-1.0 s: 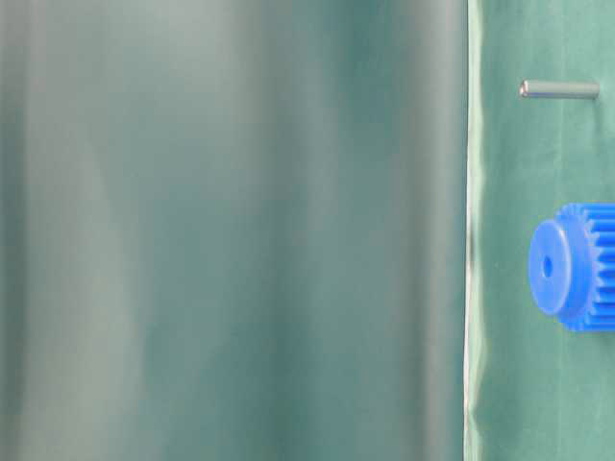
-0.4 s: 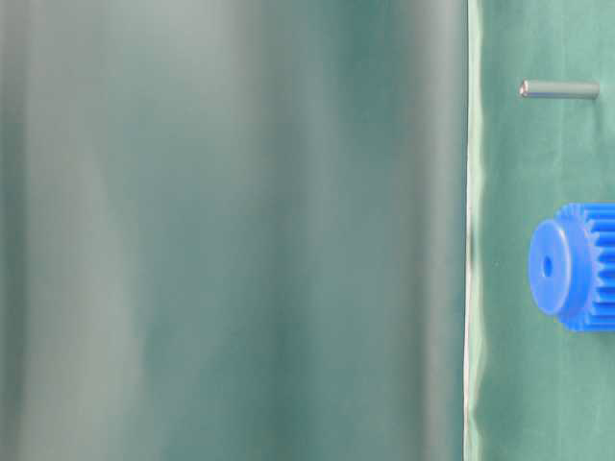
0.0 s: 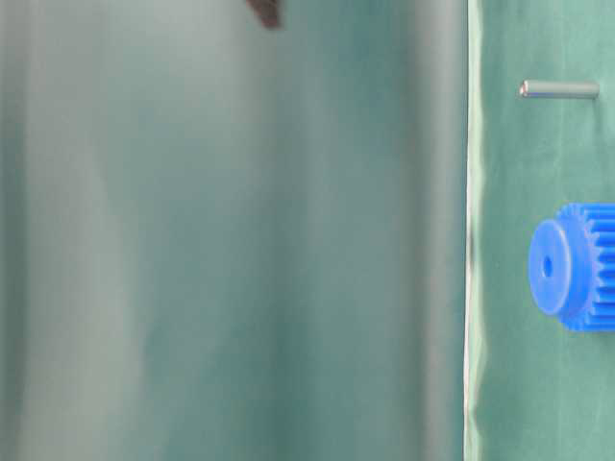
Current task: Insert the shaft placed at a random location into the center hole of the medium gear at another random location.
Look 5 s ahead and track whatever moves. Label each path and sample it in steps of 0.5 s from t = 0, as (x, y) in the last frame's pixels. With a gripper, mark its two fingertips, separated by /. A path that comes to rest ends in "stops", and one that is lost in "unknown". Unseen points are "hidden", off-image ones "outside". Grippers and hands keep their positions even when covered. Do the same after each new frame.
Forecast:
silver metal shaft: (559, 89) (559, 89) (559, 89) (549, 93) (538, 96) (485, 109) (468, 140) (468, 225) (467, 268) (503, 270) (541, 267)
black robot gripper: (275, 26)/(269, 26) (443, 68)/(422, 69) (536, 95)/(506, 88) (524, 99)/(503, 94) (511, 104)/(499, 99) (458, 115)/(451, 112) (441, 148)/(434, 144) (439, 233)/(433, 229) (438, 277)/(432, 272) (474, 280)/(468, 275) (513, 277)/(506, 272)

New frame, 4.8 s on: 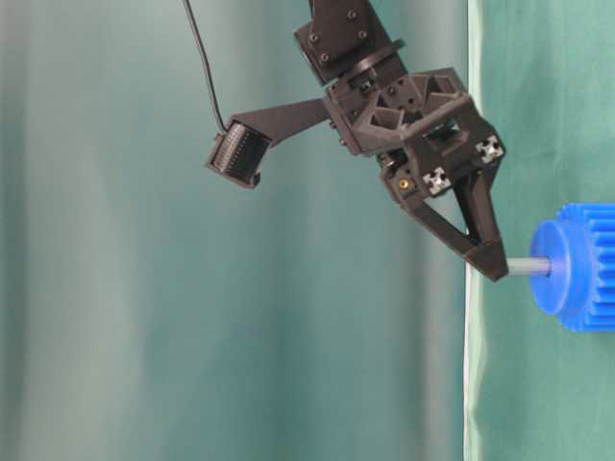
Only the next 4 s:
silver metal shaft: (529, 267) (557, 267) hidden hidden hidden (568, 268) stops
black robot gripper: (500, 278)/(493, 273) (529, 277)/(522, 272) (543, 280)/(526, 269) (552, 284)/(522, 266) (530, 288)/(493, 265) (445, 285)/(424, 271) (399, 245)/(391, 239) (382, 183)/(376, 179) (361, 123)/(354, 121)

